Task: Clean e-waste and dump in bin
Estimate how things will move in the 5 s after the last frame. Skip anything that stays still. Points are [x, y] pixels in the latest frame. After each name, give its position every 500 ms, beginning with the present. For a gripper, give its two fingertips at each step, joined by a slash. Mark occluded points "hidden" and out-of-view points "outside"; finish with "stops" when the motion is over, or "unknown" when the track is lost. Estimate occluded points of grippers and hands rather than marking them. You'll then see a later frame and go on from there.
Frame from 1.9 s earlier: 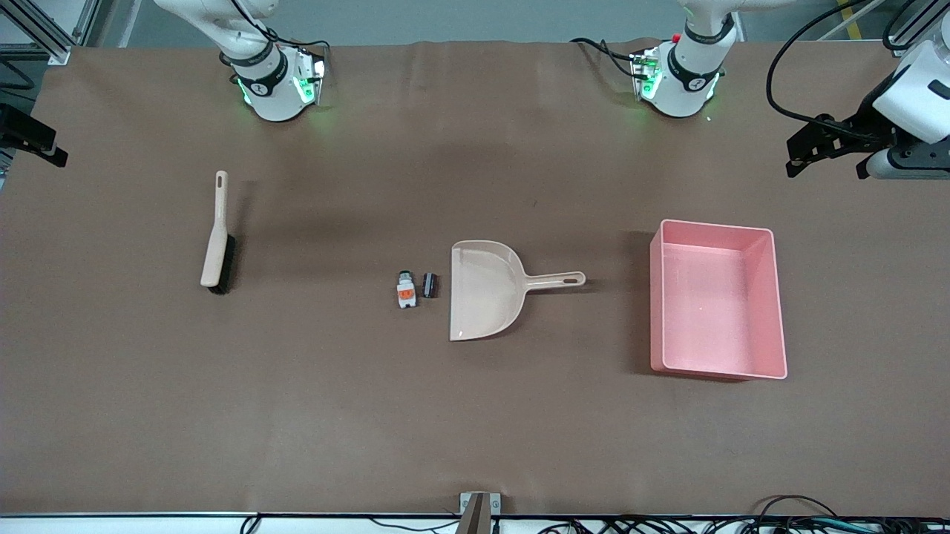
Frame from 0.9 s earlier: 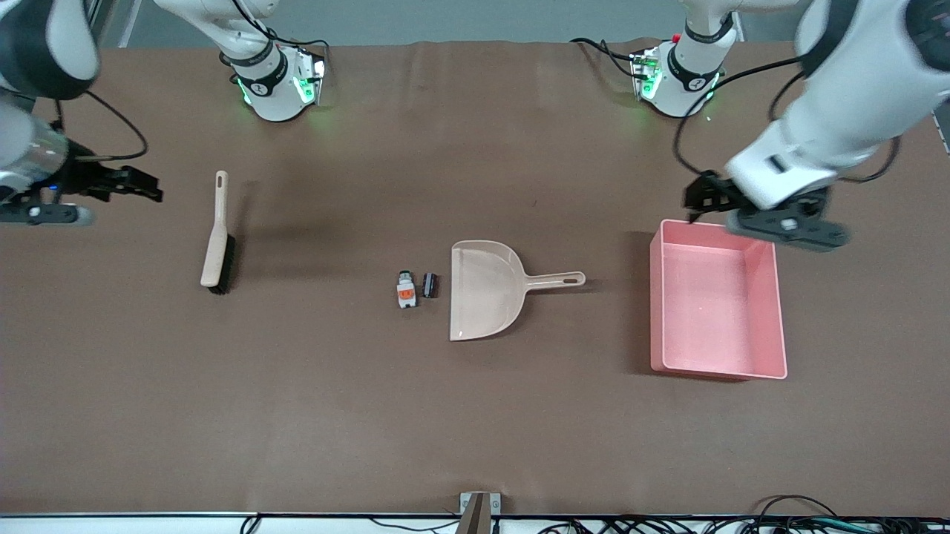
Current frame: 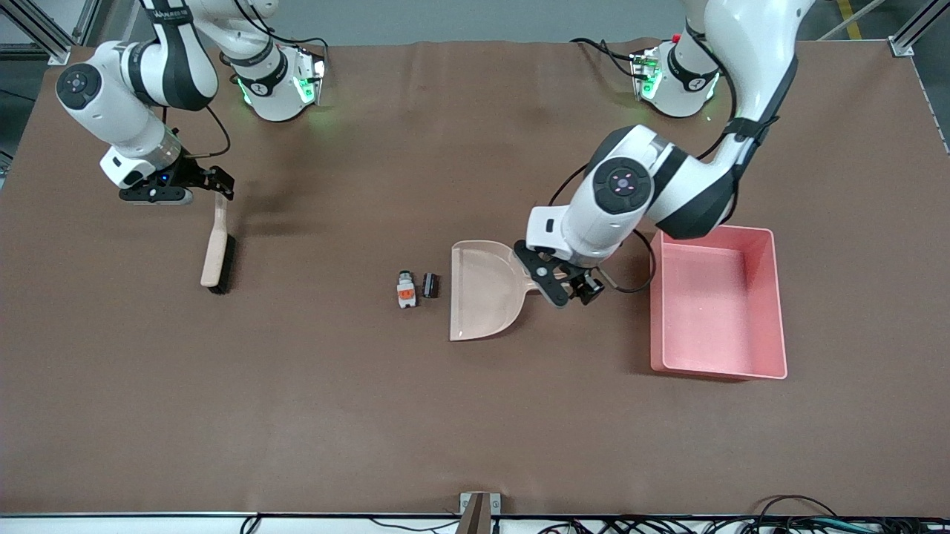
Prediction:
beige hand brush: [220, 240] [220, 240] [220, 240] [220, 240] [229, 246] [266, 254] [311, 259] [346, 261] [380, 260] [407, 263] [444, 261]
white and orange electronic part: [407, 289] [407, 289] [407, 289] [407, 289] [407, 289] [407, 289] [407, 289] [407, 289] [407, 289] [420, 291] [453, 289]
black cylindrical capacitor: [430, 285] [430, 285] [430, 285] [430, 285] [430, 285] [430, 285] [430, 285] [430, 285] [430, 285] [437, 285] [473, 283]
robot's left gripper: [546, 261]/[572, 294] [536, 266]/[548, 296] [536, 266]/[541, 294] [532, 270]/[536, 298] [528, 271]/[531, 297] [529, 276]/[530, 292] [529, 278]/[530, 291] [530, 282]/[531, 296] [534, 278]/[535, 291] [532, 278]/[532, 292] [525, 278]/[525, 291]
robot's right gripper: [190, 197]/[229, 197] [189, 203]/[226, 202] [202, 204]/[230, 203] [216, 204]/[226, 204] [219, 208]/[229, 208] [268, 216]/[278, 217] [322, 219]/[332, 220] [347, 223]/[357, 225] [384, 222]/[394, 224] [414, 225]/[424, 227] [456, 222]/[465, 225]

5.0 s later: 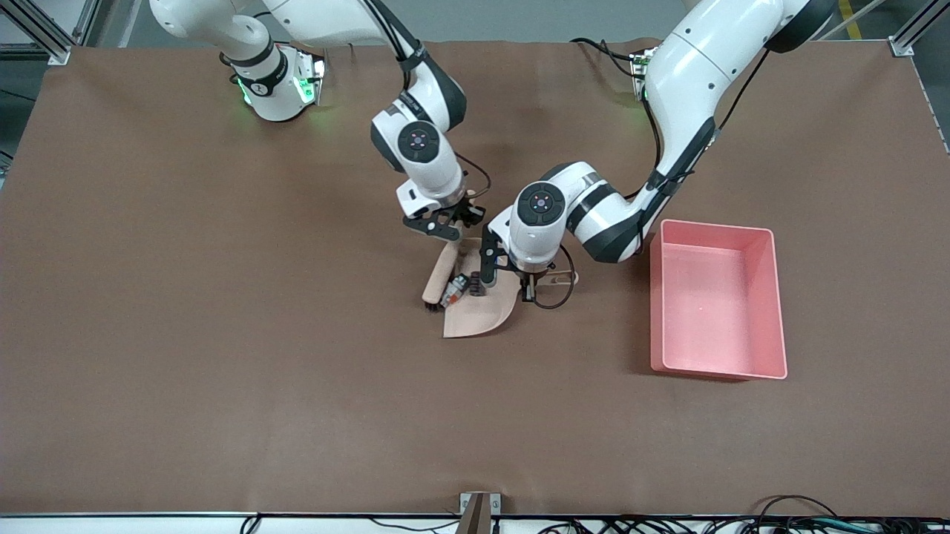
beige hand brush: [447, 261] [431, 253] [415, 245] [352, 245] [254, 253] [231, 250] stops
beige dustpan: [490, 285] [484, 291] [478, 296] [472, 302] [470, 310] [489, 321] [554, 345] [659, 355] [728, 350] [793, 325] [796, 313]
white and orange electronic part: [456, 289] [455, 290] [453, 290] [449, 293] [448, 300] [464, 310] [525, 331] [628, 338] [697, 333] [763, 308] [764, 294]
black cylindrical capacitor: [477, 283] [482, 290] [488, 296] [489, 302] [488, 309] [507, 316] [570, 334] [671, 341] [738, 336] [803, 317] [788, 308]
robot's left gripper: [525, 278]/[525, 291] [525, 278]/[526, 291] [520, 285]/[521, 298] [507, 294]/[508, 308] [502, 299]/[503, 313] [520, 304]/[523, 319] [593, 325]/[598, 342] [706, 334]/[714, 352] [774, 328]/[781, 346] [842, 313]/[848, 330] [861, 303]/[864, 320]
robot's right gripper: [458, 221]/[468, 223] [475, 202]/[485, 205] [463, 198]/[474, 202] [356, 196]/[367, 200] [252, 211]/[263, 213] [218, 212]/[229, 213] [229, 210]/[238, 211] [218, 210]/[245, 214] [196, 217]/[232, 223] [148, 198]/[189, 206] [56, 161]/[109, 171]

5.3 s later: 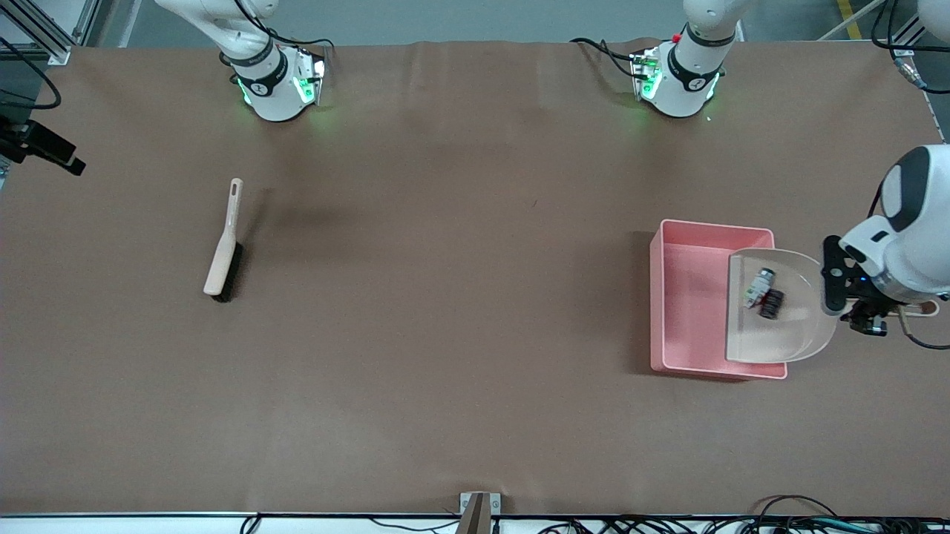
beige dustpan: [793, 307] [791, 307] [792, 314] [713, 318] [606, 302] [545, 287] [528, 281] stops
white and orange electronic part: [758, 286] [707, 276] [669, 273] [668, 271] hidden [671, 274] stops
black cylindrical capacitor: [772, 304] [720, 285] [686, 269] [678, 255] hidden [677, 251] stops
robot's left gripper: [847, 302]/[848, 319] [853, 302]/[852, 319] [855, 306]/[856, 324] [766, 305]/[771, 322] [636, 287]/[637, 303] [582, 284]/[581, 299] [562, 274]/[562, 288] [558, 273]/[558, 287] [555, 266]/[559, 293] [572, 261]/[586, 301] [635, 248]/[684, 272]
robot's right gripper: [27, 159]/[81, 170] [17, 171]/[77, 180] [14, 192]/[76, 199] [21, 187]/[82, 195] [23, 182]/[83, 191] [18, 181]/[78, 190] [20, 175]/[79, 185] outside/[59, 164] outside/[44, 160] [10, 150]/[72, 156] [7, 145]/[70, 151]

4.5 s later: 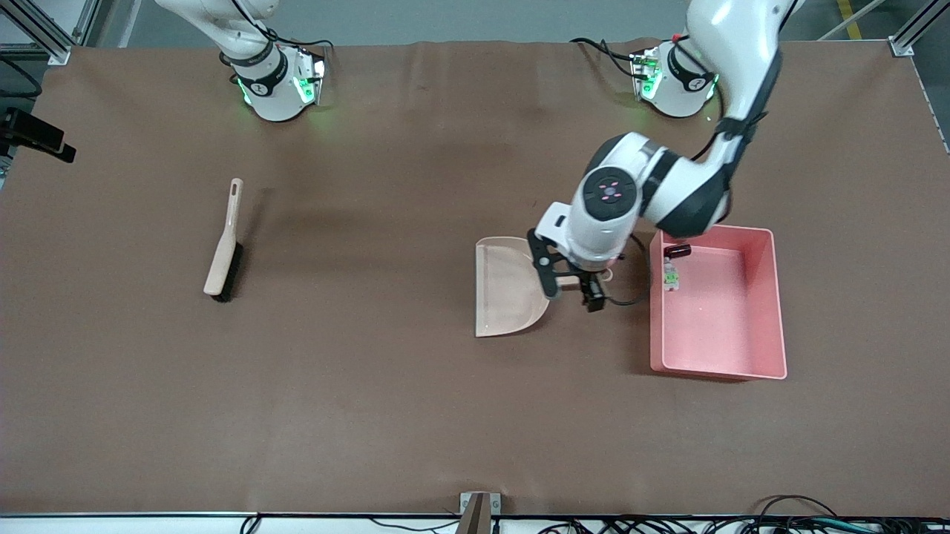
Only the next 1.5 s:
robot's left gripper: [572, 261]/[586, 301] [635, 248]/[684, 272] [763, 231]/[824, 243] [794, 188]/[857, 192]

